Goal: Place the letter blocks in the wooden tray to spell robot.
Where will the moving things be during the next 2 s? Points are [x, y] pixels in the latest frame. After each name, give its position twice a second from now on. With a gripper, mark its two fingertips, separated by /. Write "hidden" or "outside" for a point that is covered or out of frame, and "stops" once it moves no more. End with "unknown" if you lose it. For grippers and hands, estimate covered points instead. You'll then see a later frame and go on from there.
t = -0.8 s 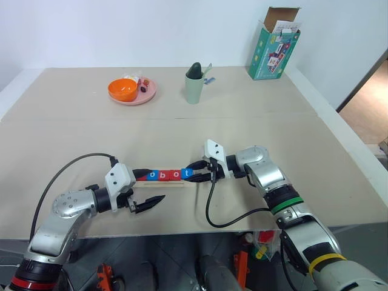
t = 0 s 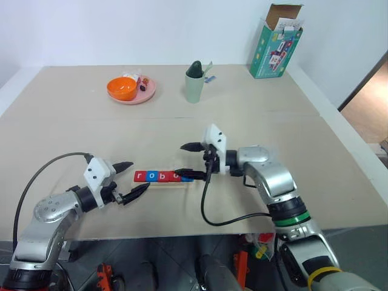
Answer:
right gripper: [180, 147]/[174, 172] [161, 168]/[157, 179] [158, 179]/[157, 182] [159, 179]/[158, 181] [163, 176]/[161, 179]

